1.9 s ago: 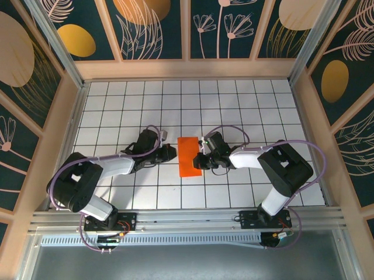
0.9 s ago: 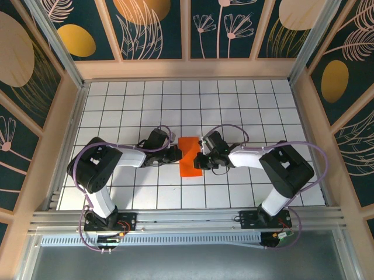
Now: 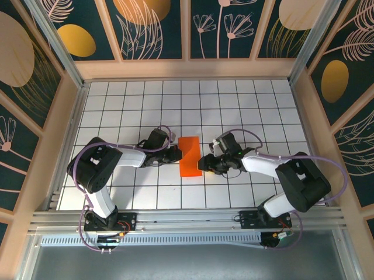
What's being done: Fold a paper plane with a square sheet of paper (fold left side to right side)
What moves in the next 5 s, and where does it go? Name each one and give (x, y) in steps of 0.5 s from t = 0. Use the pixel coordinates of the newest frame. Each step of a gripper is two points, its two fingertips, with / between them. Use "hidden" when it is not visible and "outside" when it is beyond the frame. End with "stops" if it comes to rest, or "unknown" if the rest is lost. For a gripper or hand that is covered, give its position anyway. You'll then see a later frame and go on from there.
robot's left gripper: (182, 156)/(182, 156) (182, 157)/(182, 157) (182, 156)/(182, 156) (182, 156)/(182, 156) (179, 151)/(183, 150) (187, 169)/(196, 174) (195, 168)/(206, 175) (193, 168)/(199, 172) (196, 169)/(196, 169) (191, 167)/(191, 167) (193, 166)/(193, 166)
robot's right gripper: (198, 168)/(205, 170) (195, 167)/(200, 169) (193, 154)/(197, 156) (196, 152)/(198, 153) (197, 153)/(197, 153) (197, 152)/(197, 152) (197, 152)/(197, 152) (197, 152)/(197, 152) (197, 149)/(198, 150) (211, 145)/(213, 145) (200, 170)/(200, 170)

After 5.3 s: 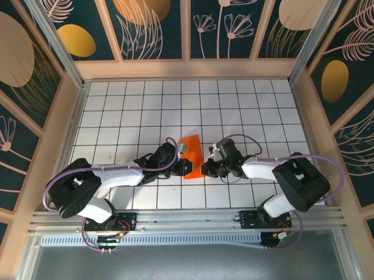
robot's left gripper: (192, 167)/(192, 167) (190, 166)/(190, 166) (187, 165)/(187, 165) (184, 163)/(184, 163) stops

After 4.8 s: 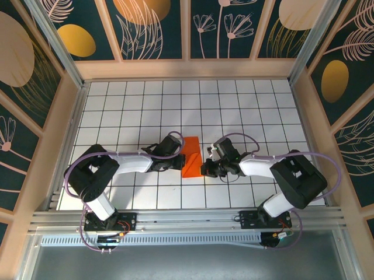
robot's left gripper: (183, 162)/(183, 162) (184, 161)/(184, 161) (184, 161)/(184, 161) (184, 161)/(184, 161) (184, 161)/(184, 161) (184, 161)/(184, 161) (184, 161)/(184, 161) (180, 158)/(184, 159) (177, 150)/(182, 151) (172, 160)/(176, 160) (174, 164)/(177, 164)
robot's right gripper: (201, 173)/(201, 173) (204, 160)/(204, 160) (200, 159)/(200, 159) (191, 158)/(191, 158) (190, 161)/(190, 161) (192, 162)/(192, 162) stops

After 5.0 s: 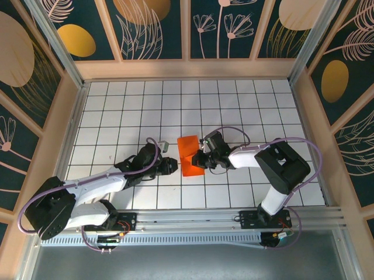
robot's left gripper: (174, 164)/(177, 164) (180, 166)/(182, 166) (186, 172)/(188, 172) (189, 171)/(190, 171) (188, 172)/(189, 172) (187, 173)/(188, 173) stops
robot's right gripper: (192, 164)/(192, 164) (191, 164)/(192, 164) (191, 164)/(191, 164) (191, 164)/(191, 164) (191, 164)/(191, 164) (191, 164)/(191, 164) (190, 164)/(191, 164) (190, 161)/(190, 161) (190, 163)/(190, 163) (192, 160)/(192, 160) (201, 152)/(201, 152)

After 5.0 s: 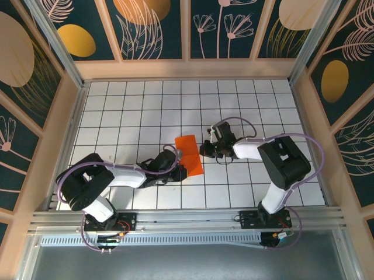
robot's left gripper: (186, 174)/(186, 174) (186, 174)/(186, 174) (186, 174)/(186, 174) (186, 174)/(186, 174) (186, 174)/(186, 174) (186, 173)/(186, 173) (184, 164)/(186, 164) (188, 166)/(188, 166) (190, 166)/(190, 166) stops
robot's right gripper: (201, 152)/(201, 152) (202, 149)/(203, 149) (197, 155)/(197, 155) (188, 158)/(188, 158) (192, 158)/(192, 158) stops

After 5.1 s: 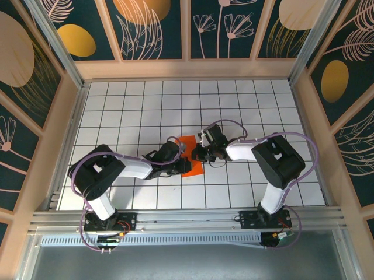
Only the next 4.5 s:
robot's left gripper: (191, 167)/(191, 167) (187, 171)/(187, 171) (180, 177)/(180, 177) (185, 170)/(185, 170) (184, 172)/(184, 172) (184, 172)/(184, 172) (184, 171)/(184, 171) (184, 171)/(184, 171) (184, 170)/(184, 170) (177, 159)/(181, 159)
robot's right gripper: (192, 158)/(192, 158) (192, 158)/(193, 158) (192, 158)/(193, 158) (192, 158)/(193, 158) (193, 157)/(193, 157) (190, 162)/(190, 162) (189, 164)/(189, 164) (195, 157)/(195, 157) (203, 151)/(203, 151) (208, 143)/(211, 145)

